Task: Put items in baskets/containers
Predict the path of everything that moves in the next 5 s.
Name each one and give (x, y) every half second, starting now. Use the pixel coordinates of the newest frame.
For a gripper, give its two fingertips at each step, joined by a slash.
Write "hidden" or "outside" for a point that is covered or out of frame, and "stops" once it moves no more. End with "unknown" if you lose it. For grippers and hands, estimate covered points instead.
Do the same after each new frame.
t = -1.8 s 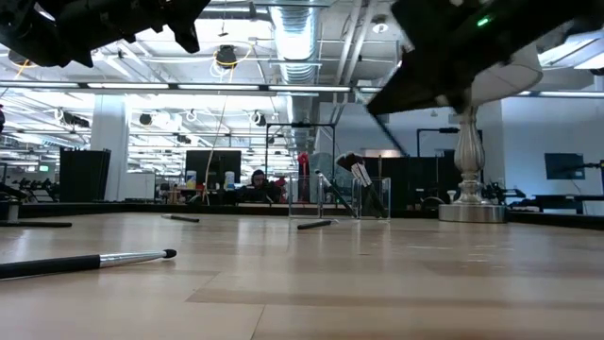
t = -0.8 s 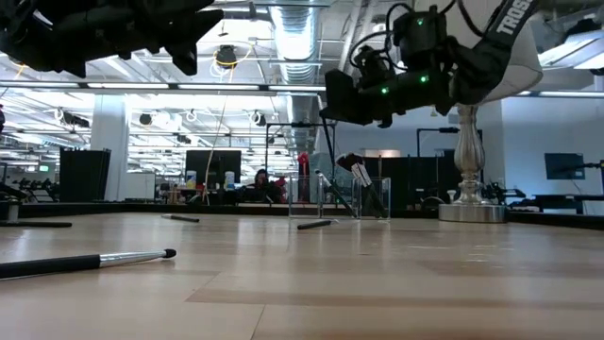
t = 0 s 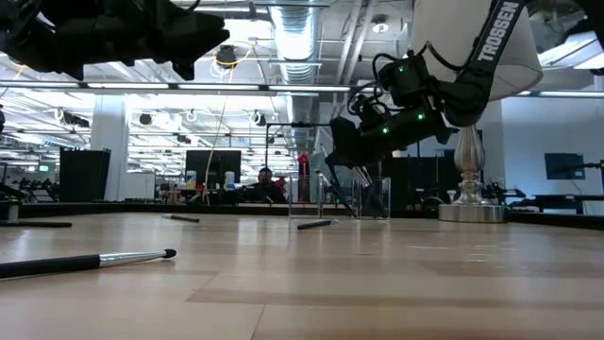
thin black makeup brush: (333, 178) (334, 192) (334, 192) (334, 192) hidden hidden hidden (334, 192) stops
thin black makeup brush: (317, 224) (317, 224) (317, 224) (317, 224) (331, 224) (346, 225) (361, 225) (366, 197) (350, 166) (327, 146) (326, 134)
robot's left gripper: (228, 33)/(224, 23) (231, 61)/(228, 53) (231, 67)/(228, 60) stops
robot's right gripper: (326, 161)/(328, 162) (324, 124)/(328, 126) (324, 147)/(329, 149) (311, 205)/(318, 204) (326, 220)/(333, 219) (340, 227)/(347, 225) (349, 233)/(352, 232) (357, 216)/(357, 216) (336, 142)/(336, 142) (311, 125)/(311, 125) (316, 116)/(316, 116)

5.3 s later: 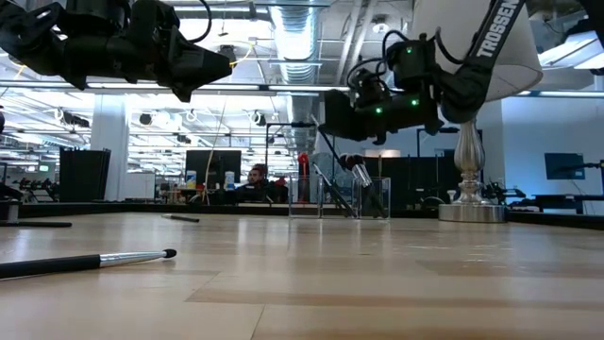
thin black makeup brush: (329, 145) (338, 161) (333, 190) stops
robot's left gripper: (231, 70)/(229, 62) (231, 69)/(229, 62) (231, 69)/(229, 62) (231, 69)/(229, 62) (219, 81)/(218, 76) (209, 91)/(209, 86) (209, 91)/(208, 87) (210, 88)/(209, 84) (210, 87)/(209, 83) (210, 85)/(210, 81) (211, 81)/(211, 77)
robot's right gripper: (320, 130)/(320, 130) (322, 141)/(323, 141) (321, 144)/(324, 145) (312, 148)/(314, 148) (316, 108)/(318, 109) (341, 124)/(344, 124) (345, 132)/(347, 132) (344, 132)/(347, 132) (345, 134)/(348, 134) (322, 135)/(324, 136) (285, 130)/(285, 132)

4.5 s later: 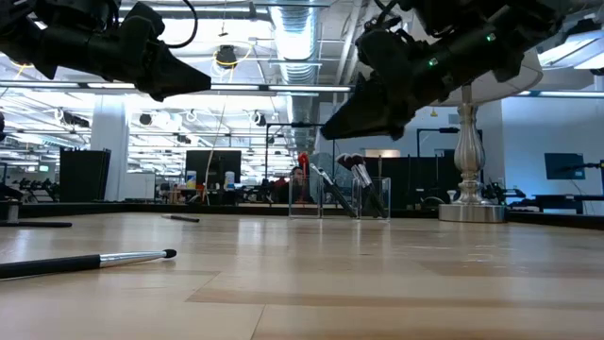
robot's left gripper: (210, 85)/(210, 81) (211, 81)/(211, 77) (211, 80)/(211, 75) (213, 68)/(213, 58) (213, 45)/(213, 33) (210, 81)/(214, 73) (203, 88)/(209, 83) (191, 87)/(199, 85) (190, 88)/(198, 86) (188, 93)/(195, 95) (185, 100)/(192, 102)
robot's right gripper: (322, 135)/(324, 136) (285, 130)/(285, 132) (281, 126)/(281, 127) (292, 150)/(293, 151) (293, 151)/(294, 152) (295, 154)/(296, 155) stops

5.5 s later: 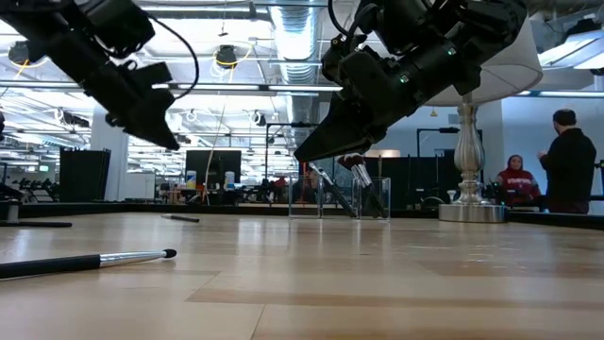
robot's left gripper: (174, 146)/(179, 147) (171, 176)/(175, 177) (182, 195)/(188, 195) (177, 207)/(182, 208) (171, 207)/(179, 208) (172, 207)/(180, 208) (172, 210)/(180, 210) (172, 209)/(179, 209) (171, 213)/(179, 214) (173, 222)/(180, 223) (176, 222)/(179, 223)

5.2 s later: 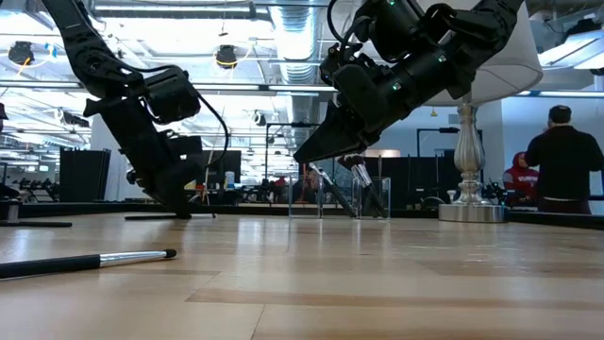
thin black makeup brush: (170, 217) (178, 179) (188, 104) (197, 30) (235, 19) (260, 31) (268, 39) (272, 45) (288, 80) (310, 121) (322, 138)
robot's left gripper: (180, 222)/(180, 222) (205, 179)/(205, 179) (230, 83)/(230, 82) outside outside outside (287, 4)/(286, 2) (287, 5)/(286, 4) (269, 30)/(266, 17) (212, 12)/outside (211, 12)/outside
robot's right gripper: (296, 159)/(297, 160) (296, 159)/(297, 160) (266, 85)/(268, 88) (278, 6)/(278, 10) outside outside outside outside (287, 39)/(287, 40) (308, 90)/(308, 90) (313, 111)/(313, 111)

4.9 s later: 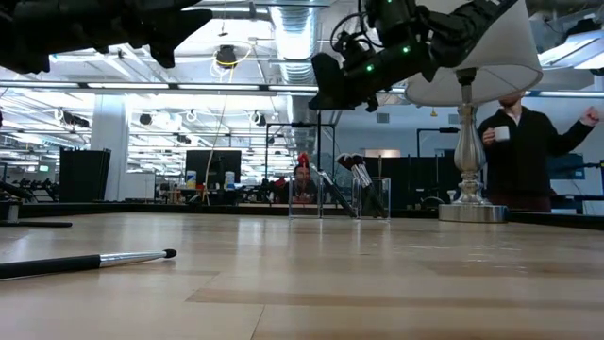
thin black makeup brush: (319, 133) (331, 152) (331, 162) (330, 172) (329, 181) (330, 183) (331, 185) stops
robot's right gripper: (310, 106)/(311, 107) (319, 124)/(320, 124) (322, 130)/(326, 131) (318, 127)/(321, 128) (311, 125)/(314, 126) (297, 155)/(300, 156) (300, 136)/(304, 136) (301, 140)/(305, 140) (301, 154)/(305, 154) (304, 147)/(308, 145) (282, 133)/(286, 132)

